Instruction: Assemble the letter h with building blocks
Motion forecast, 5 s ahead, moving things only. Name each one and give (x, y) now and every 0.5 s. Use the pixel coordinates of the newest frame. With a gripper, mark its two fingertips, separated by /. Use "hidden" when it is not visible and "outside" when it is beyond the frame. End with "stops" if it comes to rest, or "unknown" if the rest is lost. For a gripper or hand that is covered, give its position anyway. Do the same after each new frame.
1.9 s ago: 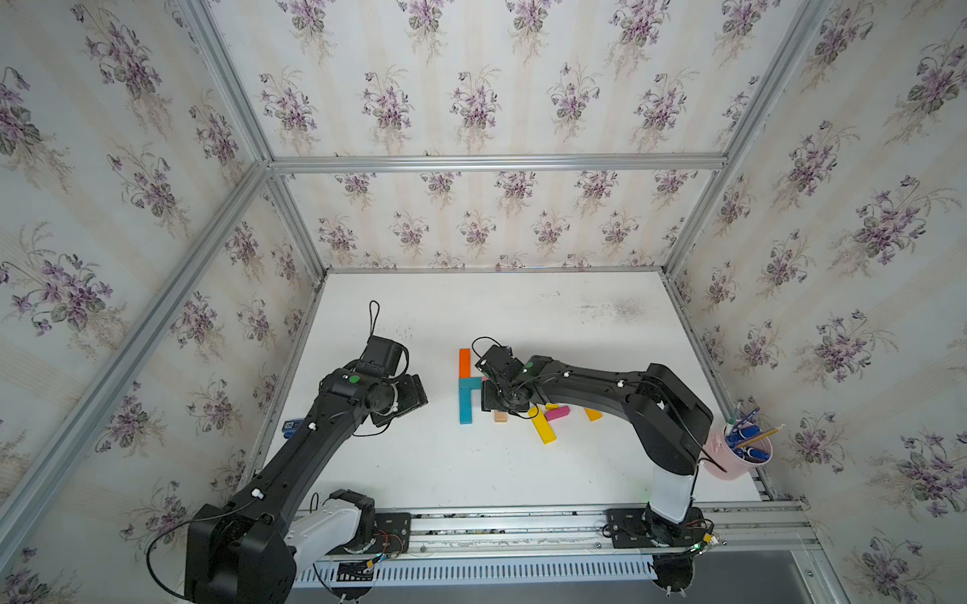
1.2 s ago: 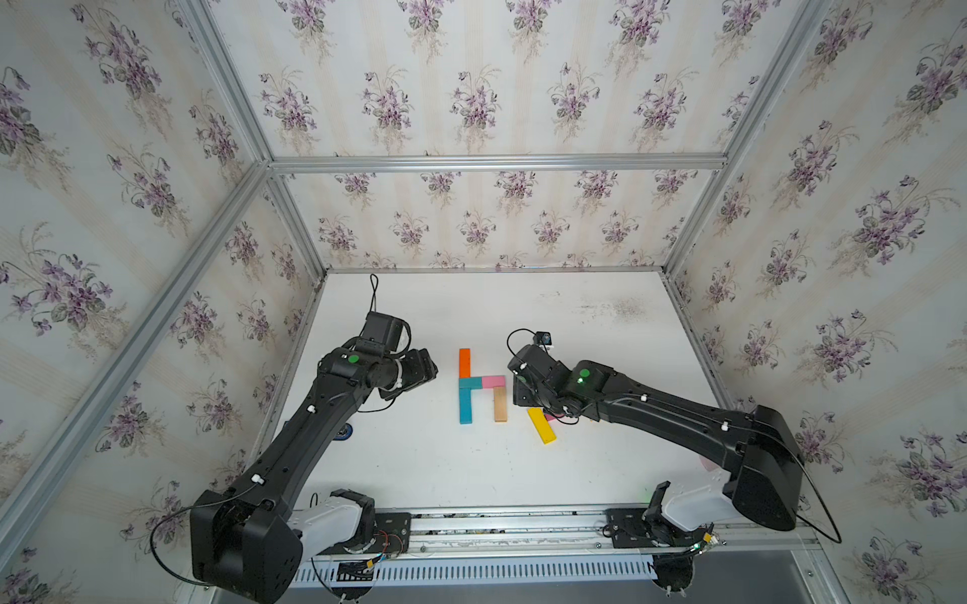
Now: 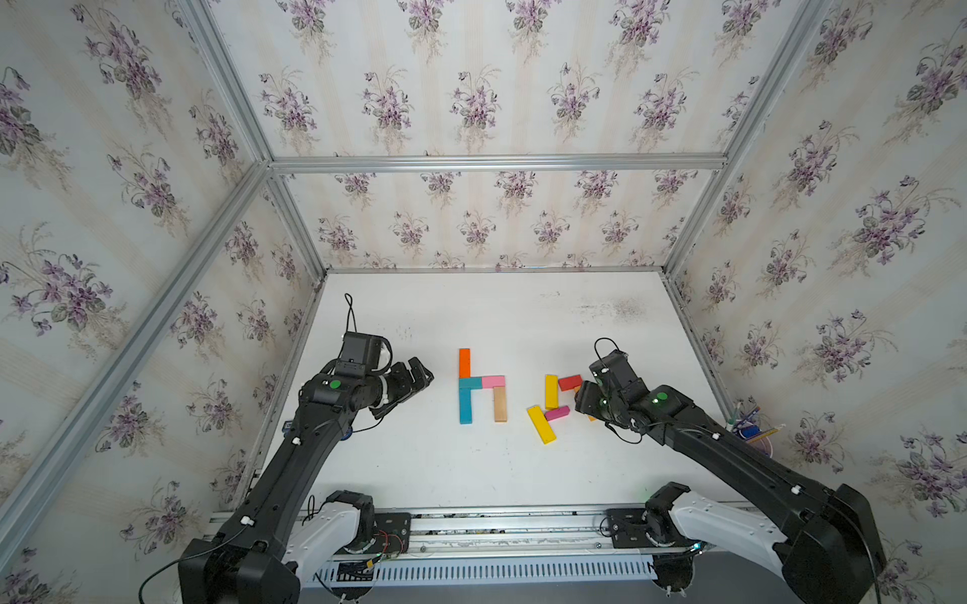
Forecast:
yellow block: (551, 391) (551, 391) (551, 391) (545, 384) (537, 372) (532, 366) (529, 362) (529, 362) hidden hidden hidden
right gripper: (577, 408)/(589, 415) (561, 408)/(573, 415) (547, 397)/(561, 399) (538, 384)/(553, 385) (528, 371)/(545, 372) (522, 368)/(540, 369) (518, 367)/(536, 367) (519, 368)/(536, 369) (520, 373)/(536, 374) stops

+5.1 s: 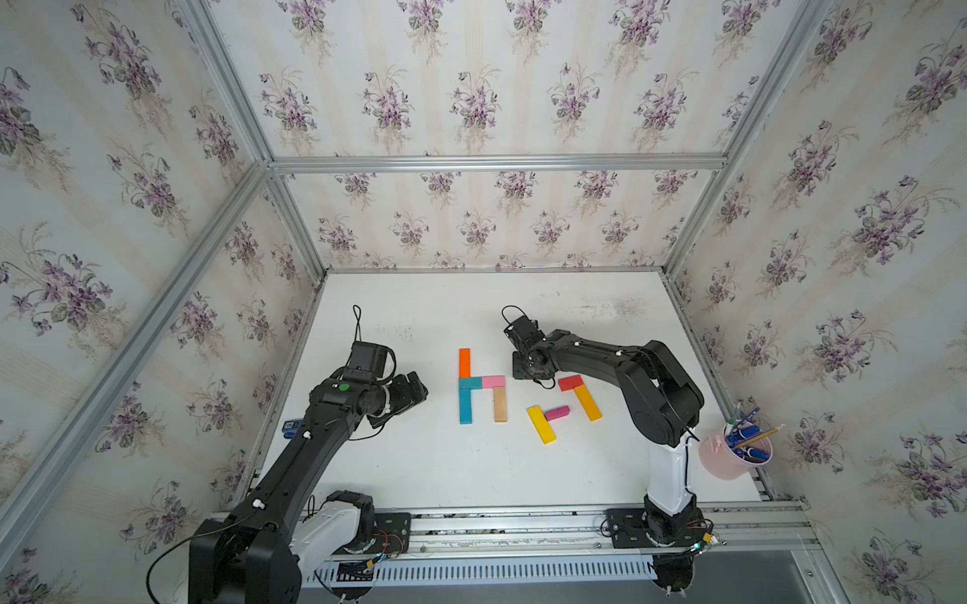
magenta block: (556, 412) (556, 412) (558, 424) (561, 438) (561, 444) (562, 445) (565, 432) (571, 430) (570, 432) (570, 432) (568, 421)
right gripper: (515, 377)/(535, 377) (533, 391)/(551, 392) (548, 416)/(565, 417) (552, 436)/(569, 438) (551, 441)/(569, 443) (554, 442)/(571, 446) (558, 429)/(573, 434) stops

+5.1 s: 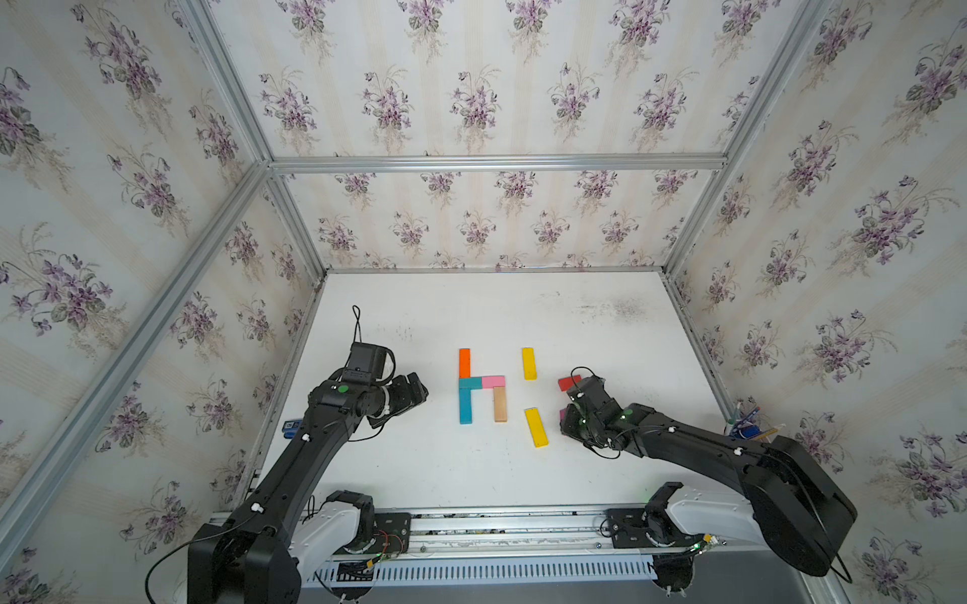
right gripper: (564, 432)/(577, 438) (565, 438)/(579, 443) (562, 437)/(578, 440) (555, 427)/(573, 429) (548, 419)/(568, 419) (547, 425)/(567, 424) (548, 429)/(568, 429) (552, 443)/(570, 442) (548, 434)/(567, 432) stops

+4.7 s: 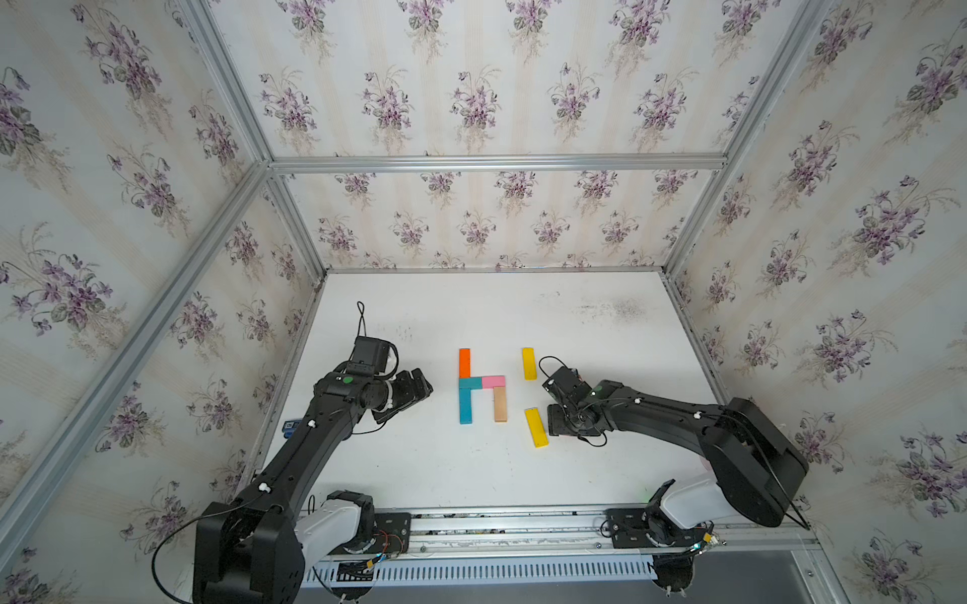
right gripper: (551, 433)/(570, 433) (553, 432)/(570, 433) (533, 404)/(552, 405) (526, 394)/(547, 394) (526, 402)/(547, 400) (524, 396)/(545, 396) stops

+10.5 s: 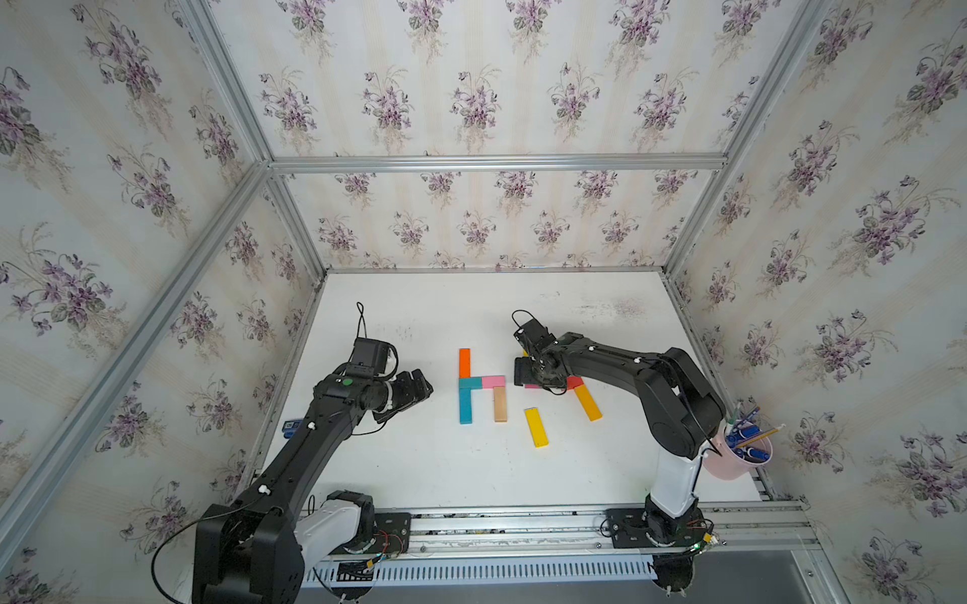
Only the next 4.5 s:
right gripper: (517, 381)/(547, 382) (550, 370)/(577, 374) (563, 374)/(588, 381) (562, 385)/(587, 389) (561, 390)/(585, 391) (557, 387)/(583, 386) (555, 382)/(583, 382) (559, 386)/(585, 386) (563, 401)/(587, 401) (564, 414)/(589, 415)

